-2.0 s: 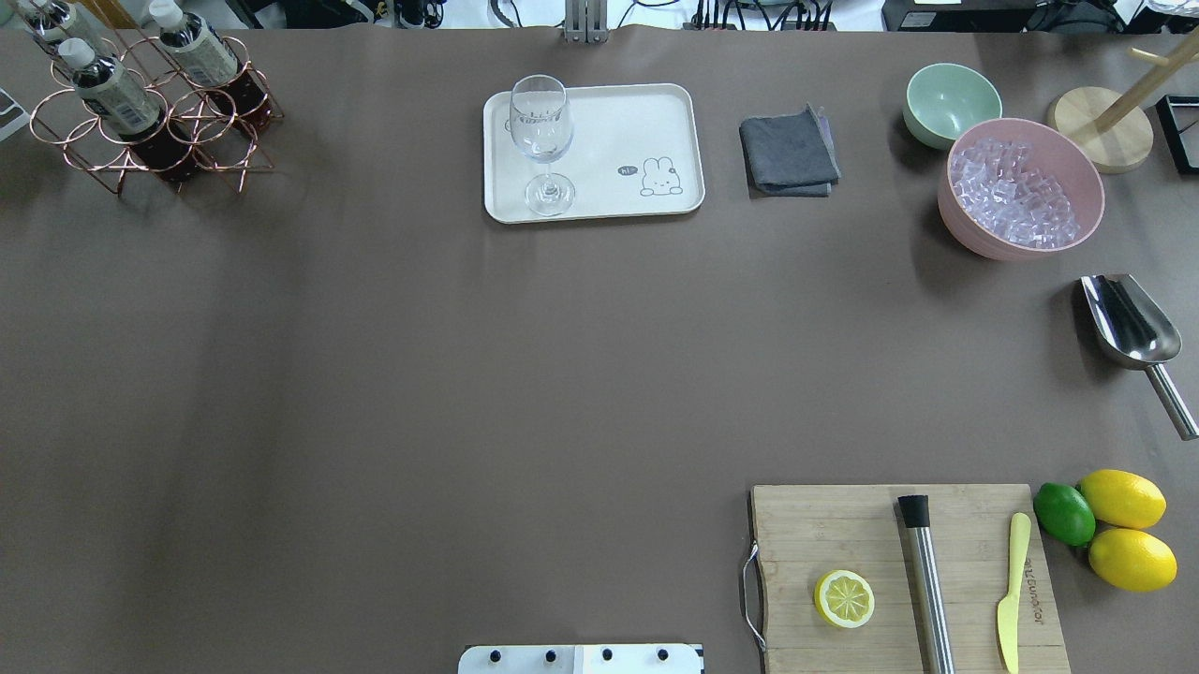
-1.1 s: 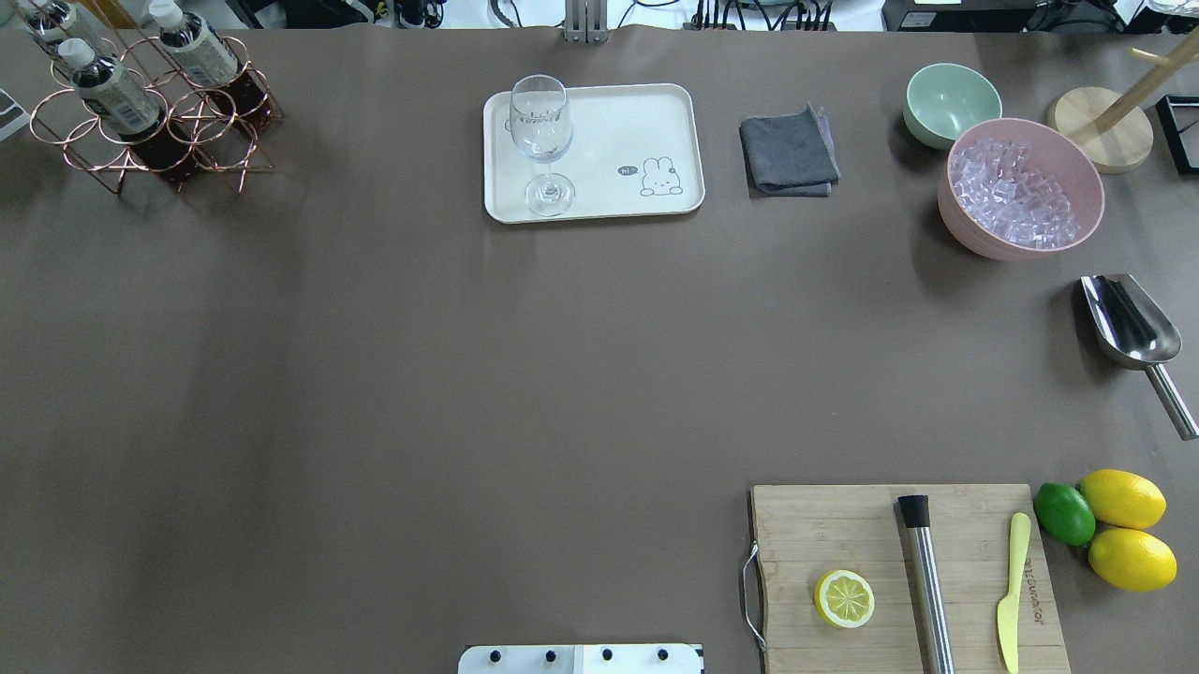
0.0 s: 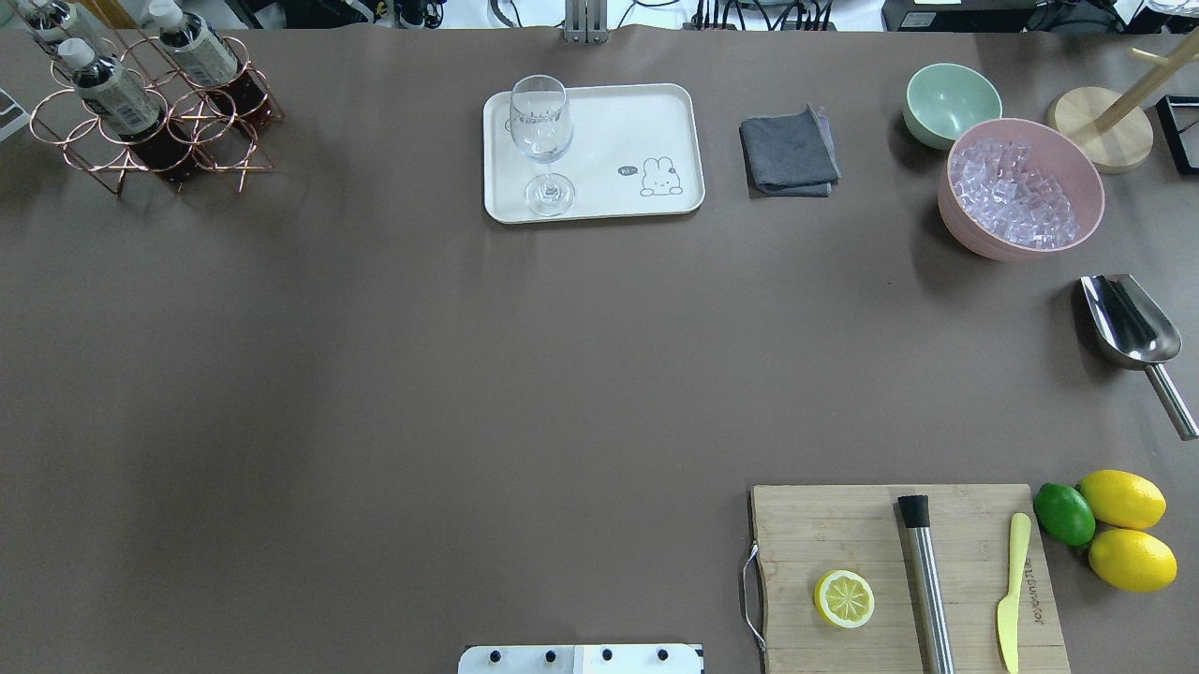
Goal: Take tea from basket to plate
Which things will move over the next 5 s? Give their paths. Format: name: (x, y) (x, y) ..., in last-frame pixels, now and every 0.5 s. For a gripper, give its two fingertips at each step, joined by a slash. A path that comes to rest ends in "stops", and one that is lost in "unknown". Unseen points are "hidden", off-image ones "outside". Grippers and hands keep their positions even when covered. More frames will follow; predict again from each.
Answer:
copper wire basket: (152, 110) (152, 110) (152, 110) (152, 110) (152, 110) (152, 110) (152, 110) (152, 110) (148, 108) (129, 89) (129, 86)
tea bottle with white cap: (212, 66) (212, 66) (212, 66) (212, 66) (212, 66) (212, 66) (212, 66) (212, 66) (211, 65) (201, 45) (218, 36)
tea bottle with white cap: (127, 110) (127, 110) (127, 110) (127, 110) (127, 110) (127, 110) (127, 110) (127, 110) (124, 108) (103, 88) (98, 81)
tea bottle with white cap: (84, 56) (84, 56) (84, 56) (84, 56) (84, 56) (84, 56) (84, 56) (84, 56) (83, 54) (69, 35) (65, 27)

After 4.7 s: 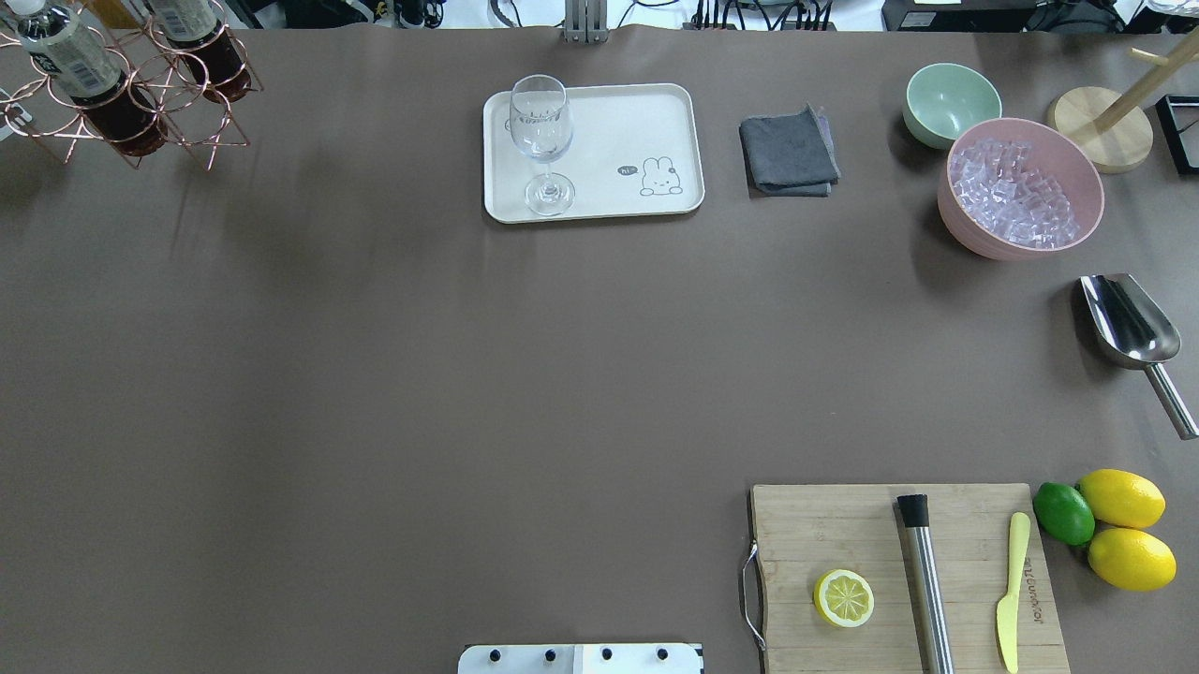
copper wire basket: (116, 77) (146, 99) (215, 135) (294, 176) (314, 240) (334, 303) (397, 337) (467, 365) (537, 393) (555, 388) (563, 383)
tea bottle with white cap: (195, 30) (240, 44) (307, 68) (384, 102) (408, 169) (433, 236) (492, 273) (557, 306) (622, 339) (638, 333) (643, 329)
tea bottle with white cap: (88, 75) (112, 92) (185, 135) (276, 185) (299, 254) (321, 323) (385, 360) (456, 390) (527, 421) (547, 417) (555, 412)
tea bottle with white cap: (58, 21) (73, 36) (121, 70) (196, 116) (219, 178) (242, 240) (309, 278) (383, 312) (457, 346) (478, 343) (486, 339)
robot's left gripper: outside outside outside outside (232, 70)/(239, 43) (240, 139)/(246, 112) (294, 202)/(301, 173) (423, 272)/(428, 244) (506, 313)/(512, 287) (531, 311)/(535, 286) (543, 313)/(547, 288)

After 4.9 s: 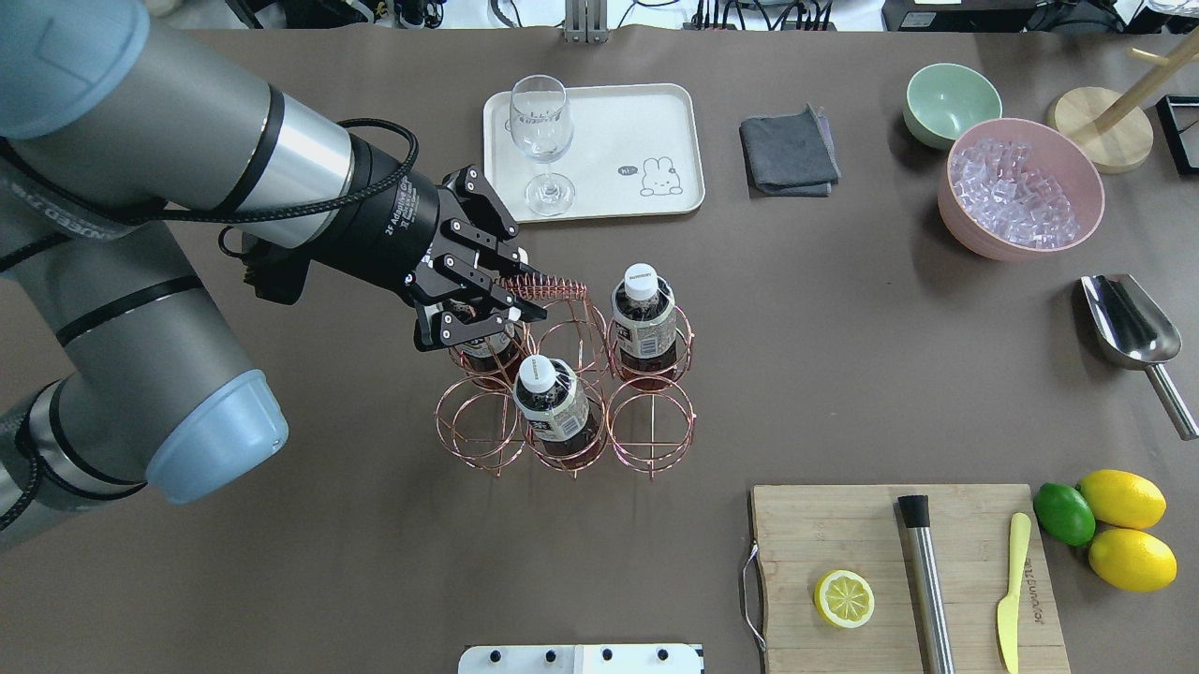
copper wire basket: (564, 380) (559, 390) (573, 402) stops
tea bottle with white cap: (644, 326) (639, 338) (655, 353) (656, 354) (655, 353) (654, 353) (654, 352) stops
tea bottle with white cap: (487, 337) (482, 344) (497, 357) stops
robot's left gripper: (541, 312)/(545, 287) (549, 313)/(552, 289) (560, 339)/(564, 315) (560, 343)/(563, 319) (557, 341)/(561, 317) stops
robot's right gripper: outside outside outside outside outside outside (1152, 219)/outside (968, 210)/(1046, 215) (844, 219)/(926, 228) (718, 233)/(802, 252) (618, 230)/(702, 246)

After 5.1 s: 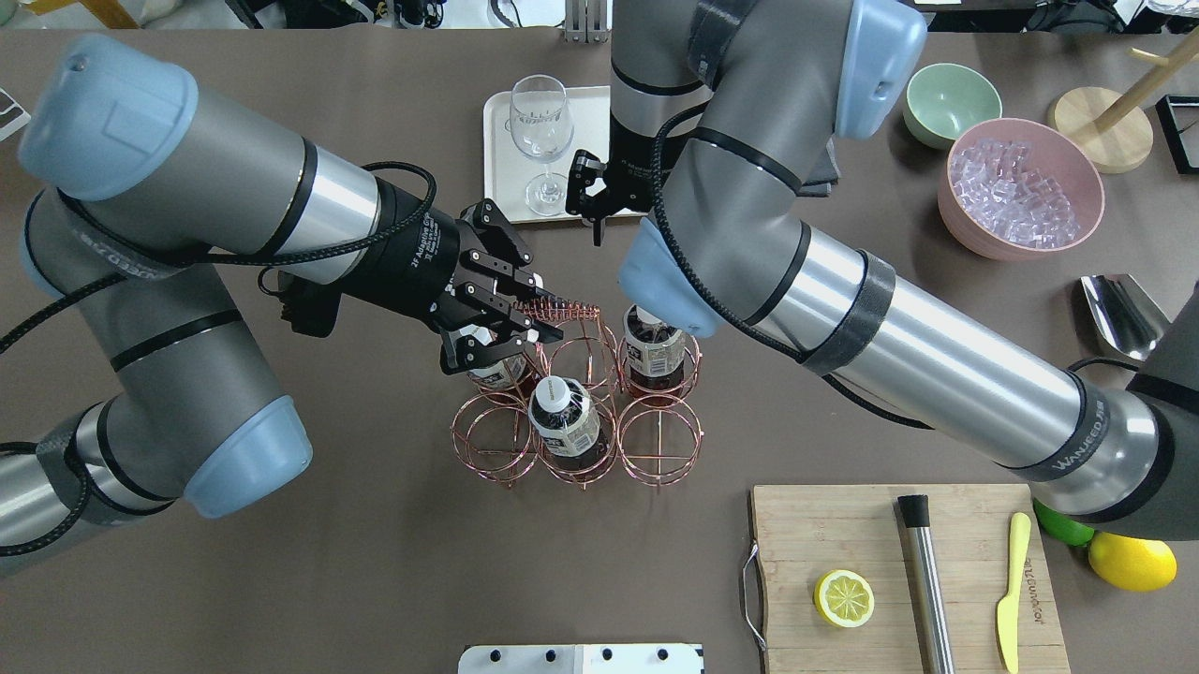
copper wire basket: (577, 397) (577, 397) (577, 397) (577, 397) (576, 396) (567, 392) stops
tea bottle with white cap: (654, 343) (654, 343) (654, 343) (654, 343) (652, 341) (649, 340) (645, 339) (646, 335) (650, 316) (657, 279) (665, 242)
tea bottle with white cap: (498, 356) (498, 356) (498, 356) (498, 356) (496, 354) (487, 351) stops
robot's left gripper: (558, 333)/(560, 309) (557, 333)/(560, 310) (558, 334)/(560, 310) (557, 334)/(559, 311) (555, 333)/(557, 310) (548, 325)/(551, 301) (542, 315)/(544, 291) (539, 315)/(541, 291) stops
robot's right gripper: (603, 240)/(686, 255) (603, 267)/(686, 279) (623, 300)/(709, 311) (624, 314)/(705, 324) (625, 315)/(701, 324) (628, 316)/(688, 324) (630, 316)/(676, 322) (634, 315)/(667, 320) (644, 319)/(679, 324) (638, 303)/(678, 308) (654, 233)/(696, 236)

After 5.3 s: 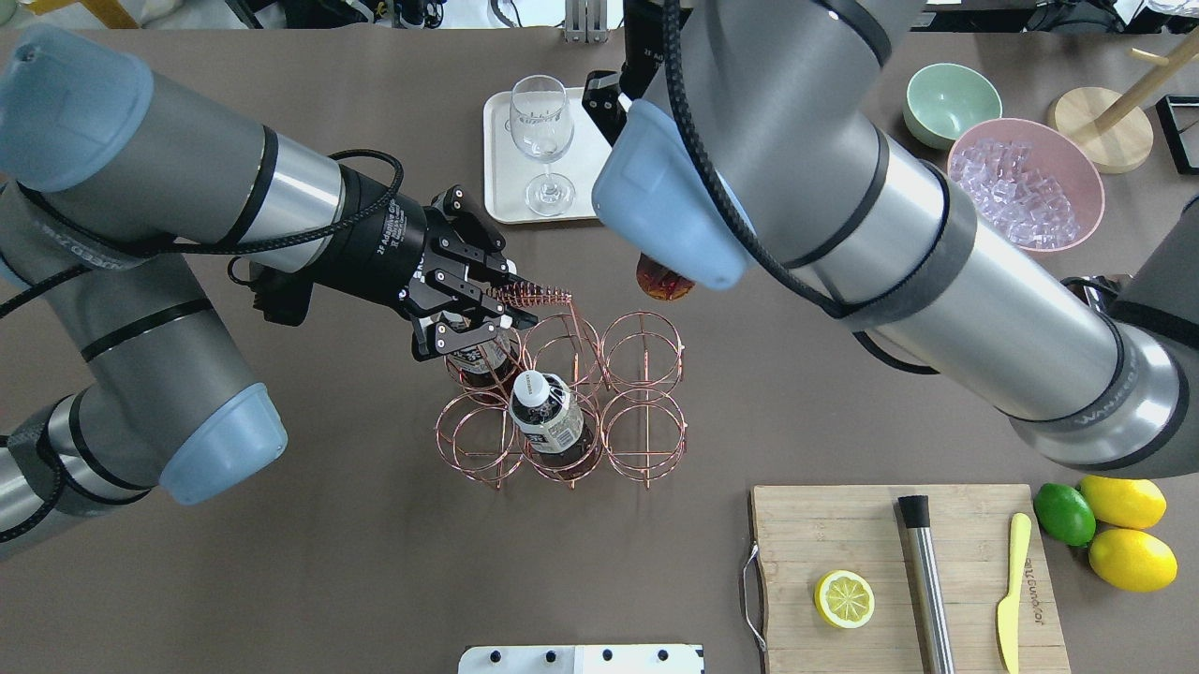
copper wire basket: (562, 389) (543, 359) (521, 335) (471, 336) (420, 311) (386, 286) (377, 262) (352, 260) (351, 276) (336, 297) (340, 290)
tea bottle with white cap: (669, 221) (671, 164) (674, 111) (674, 102) (667, 100) (662, 102) (658, 107) (654, 113) stops
tea bottle with white cap: (551, 421) (531, 392) (508, 369) (449, 372) (385, 348) (345, 326) (340, 307) (321, 304) (319, 317) (302, 332) (307, 326)
tea bottle with white cap: (480, 352) (461, 322) (439, 298) (387, 295) (331, 270) (293, 246) (280, 226) (258, 219) (259, 230) (244, 244) (245, 240)
robot's left gripper: (533, 318)/(535, 294) (510, 288)/(512, 264) (464, 264)/(468, 240) (315, 232)/(322, 207) (213, 181)/(222, 156) stops
robot's right gripper: (658, 185)/(697, 187) (660, 97)/(693, 101) (667, 70)/(697, 74) (676, 66)/(704, 69) (668, 59)/(695, 61) (656, 65)/(684, 67) (652, 72)/(679, 74) (648, 75)/(677, 77) (641, 74)/(684, 77) (620, 61)/(691, 65) (674, 47)/(751, 50)

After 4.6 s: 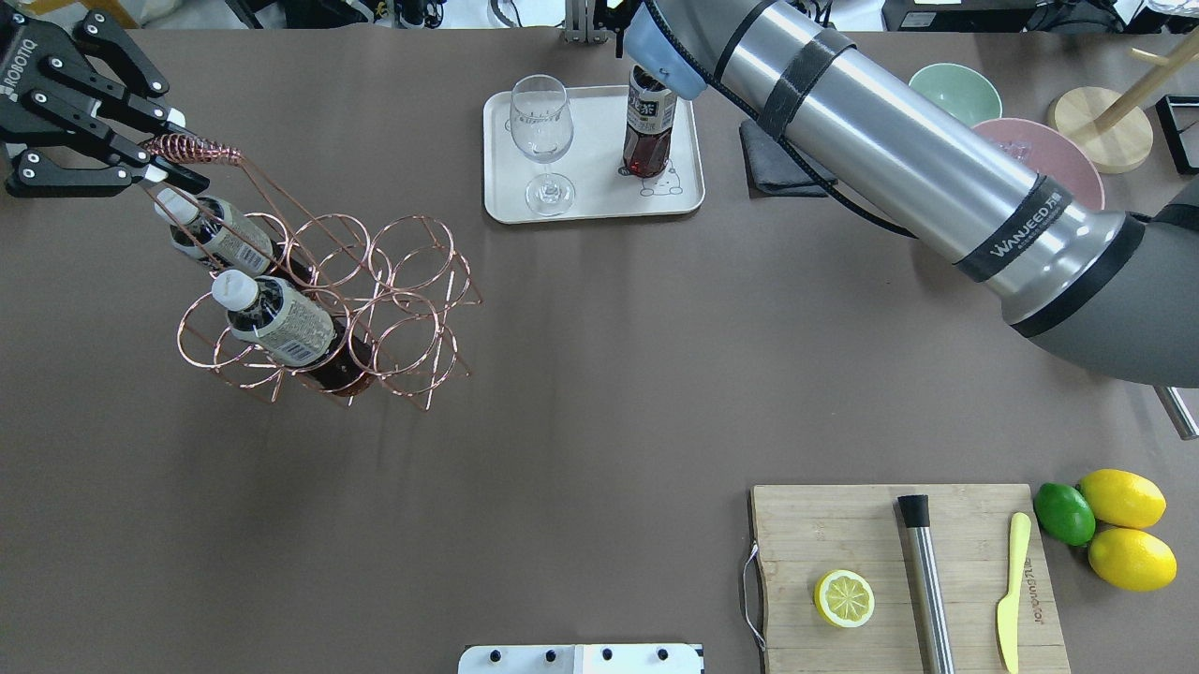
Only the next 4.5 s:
copper wire basket: (326, 300) (343, 287) (345, 286) (354, 283) (342, 305) (343, 302) (344, 275) (398, 326) (423, 354) (422, 355)
tea bottle with white cap: (292, 333) (311, 325) (311, 325) (319, 322) (306, 339) (307, 336) (312, 314) (392, 361) (415, 385) (413, 379)
tea bottle with white cap: (234, 245) (248, 238) (252, 237) (259, 234) (245, 249) (245, 246) (248, 226) (317, 269) (346, 294) (354, 291)
robot's left gripper: (213, 181)/(222, 156) (213, 181)/(222, 156) (213, 181)/(222, 156) (213, 181)/(222, 156) (213, 181)/(222, 156) (213, 181)/(222, 156) (213, 181)/(222, 156) (206, 191)/(223, 143) (180, 211)/(217, 110) (180, 211)/(217, 110)
robot's right gripper: (619, 57)/(692, 62) (699, 54)/(777, 56) (861, 121)/(941, 116) (1088, 180)/(1168, 174) outside outside outside outside outside outside

